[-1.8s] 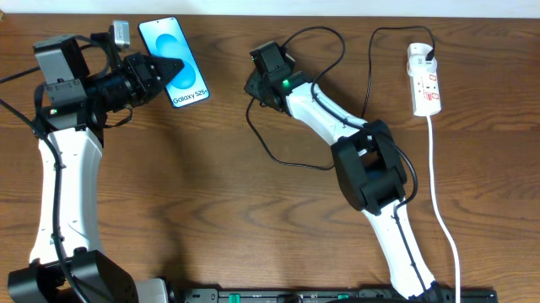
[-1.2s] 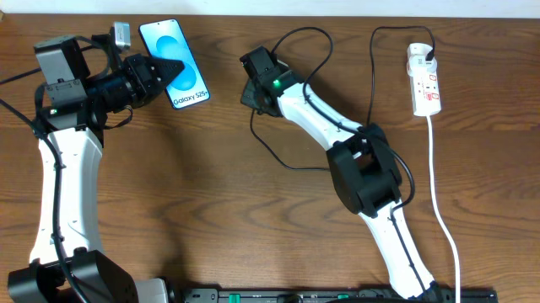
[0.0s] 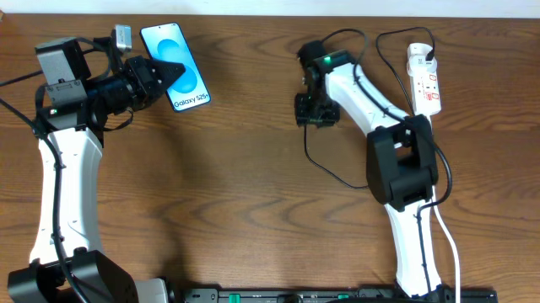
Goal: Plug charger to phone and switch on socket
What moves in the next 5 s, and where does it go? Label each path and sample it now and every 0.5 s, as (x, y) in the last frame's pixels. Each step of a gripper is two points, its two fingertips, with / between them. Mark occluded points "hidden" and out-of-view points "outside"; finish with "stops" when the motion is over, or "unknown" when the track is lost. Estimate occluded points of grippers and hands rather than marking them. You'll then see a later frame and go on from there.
Galaxy smartphone with blue screen: (175, 67) (175, 68) (175, 68) (175, 68) (176, 69) (176, 70) (177, 70) (182, 64) (187, 61) (193, 61) (197, 61)
black charger cable: (392, 139) (392, 139) (392, 139) (392, 139) (392, 139) (394, 140) (396, 147) (392, 155) (378, 156) (359, 154) (346, 153)
robot's left gripper: (181, 69)/(182, 68) (182, 70)/(182, 69) (182, 70)/(182, 69) (182, 70)/(182, 69) (182, 71)/(183, 70) (182, 71)/(183, 71) (182, 71)/(183, 71) (189, 63)/(189, 63) (193, 66)/(193, 66) (204, 65)/(204, 65) (203, 65)/(204, 65)
robot's right gripper: (300, 124)/(315, 125) (298, 123)/(311, 125) (298, 123)/(305, 125) (299, 130)/(310, 131) (307, 130)/(307, 130) (308, 129)/(308, 129) (307, 145)/(307, 145) (287, 149)/(287, 149) (256, 151)/(256, 151) (227, 144)/(227, 144) (223, 139)/(223, 139)

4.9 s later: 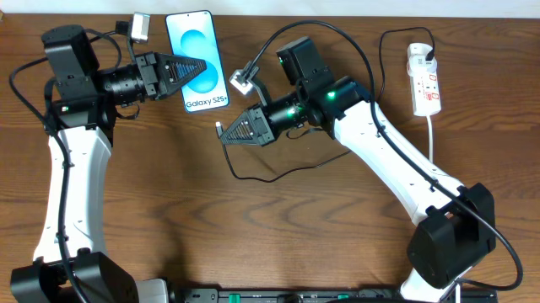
robot's right gripper: (223, 139)/(223, 139) (223, 138)/(223, 138) (222, 133)/(222, 133) (220, 127)/(220, 127) (219, 124)/(219, 124) (217, 124)/(217, 124) (215, 122)/(215, 122) (215, 121)/(215, 121) (213, 120)/(213, 120) (211, 121)/(211, 121) (211, 123)/(211, 123)

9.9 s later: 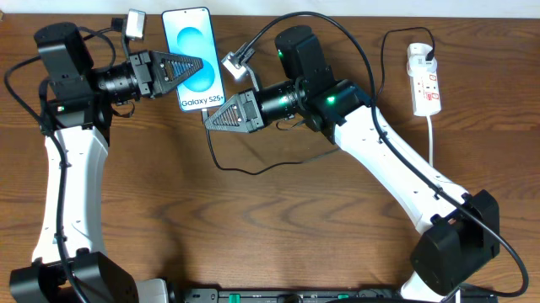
Galaxy smartphone with blue screen: (193, 59) (192, 58) (191, 56) (189, 54) (187, 54) (185, 56) (183, 55) (183, 56) (186, 58) (200, 67) (200, 67)
black charger cable: (337, 150) (338, 150) (339, 150) (339, 149) (339, 149) (339, 150) (339, 150) (340, 150) (347, 149) (356, 151) (355, 147)
robot's left gripper: (201, 64)/(201, 64) (200, 62)/(200, 62) (200, 63)/(200, 62) (198, 59)/(198, 59) (197, 59)/(198, 59) (195, 63)/(195, 63) (195, 63)/(195, 62) (195, 64)/(195, 63) (200, 68)/(201, 68) (210, 75)/(210, 75) (211, 76)/(211, 77)
robot's right gripper: (209, 123)/(209, 123) (207, 119)/(207, 119) (208, 118)/(208, 118) (209, 111)/(209, 111) (208, 109)/(208, 109) (208, 108)/(208, 108) (207, 106)/(207, 106) (209, 107)/(209, 107) (214, 90)/(219, 91) (220, 78)/(227, 79) (256, 58)/(268, 60)

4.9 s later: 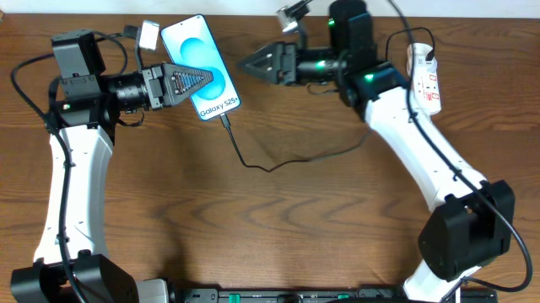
Galaxy smartphone with blue screen: (200, 67) (201, 67) (201, 66) (199, 61) (198, 57) (197, 56) (196, 56) (193, 56) (193, 57) (195, 60) (198, 65)
robot's left gripper: (211, 76)/(211, 76) (211, 76)/(211, 77) (211, 76)/(211, 76) (209, 66)/(209, 67) (209, 66)/(209, 66) (208, 65)/(208, 66) (207, 65)/(207, 65) (205, 66)/(205, 66) (208, 63)/(208, 63) (209, 74)/(209, 74) (209, 77)/(209, 77)
robot's right gripper: (246, 62)/(258, 65) (276, 59)/(285, 53) (277, 77)/(285, 74) (242, 118)/(243, 110) (226, 122)/(227, 116) (222, 117)/(222, 116) (221, 115)/(221, 115) (220, 114)/(220, 114) (220, 110)/(220, 110) (220, 115)/(220, 115) (222, 116)/(222, 115)

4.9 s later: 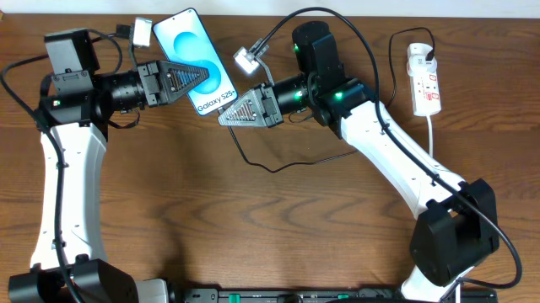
Galaxy smartphone with blue screen: (195, 62) (207, 73) (217, 82) (216, 81) (217, 68) (239, 52) (271, 60) (290, 82) (294, 93) (289, 107) (286, 113)
black charger cable: (356, 151) (363, 152) (369, 153) (368, 150) (367, 147) (374, 154) (389, 158) (397, 159) (406, 163) (417, 167) (419, 168)
robot's left gripper: (209, 76)/(209, 76) (226, 93)/(226, 93) (226, 93)/(226, 93) (226, 93)/(226, 93) (225, 80)/(225, 80) (250, 59)/(250, 59) (283, 74)/(283, 74) (299, 92)/(300, 91) (298, 104)/(298, 103) (292, 113)/(292, 113) (290, 121)/(291, 120)
robot's right gripper: (221, 117)/(221, 117) (225, 93)/(228, 88) (243, 83)/(252, 75) (299, 75)/(293, 54) (305, 54)/(310, 50) (324, 49)/(354, 59) (388, 46)/(438, 54) (399, 52)/(452, 62) stops

